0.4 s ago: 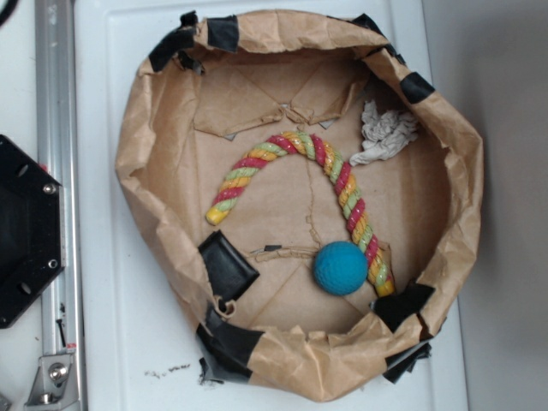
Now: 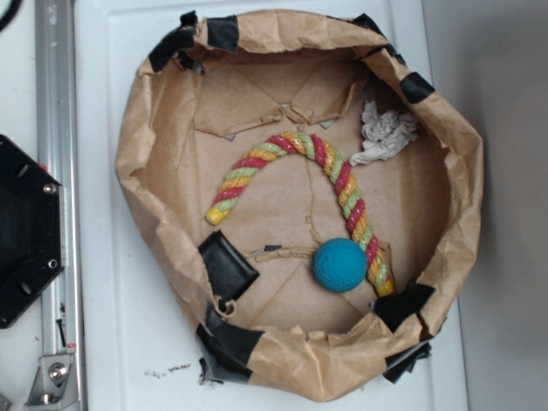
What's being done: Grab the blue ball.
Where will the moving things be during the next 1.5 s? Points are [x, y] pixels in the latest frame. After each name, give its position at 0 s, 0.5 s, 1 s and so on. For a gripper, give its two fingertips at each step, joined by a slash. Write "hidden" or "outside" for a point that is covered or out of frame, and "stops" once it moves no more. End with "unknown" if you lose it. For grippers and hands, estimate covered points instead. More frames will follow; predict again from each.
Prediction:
robot's right gripper: outside [222, 94]/[215, 204] [315, 109]/[306, 193] [355, 195]/[334, 265]

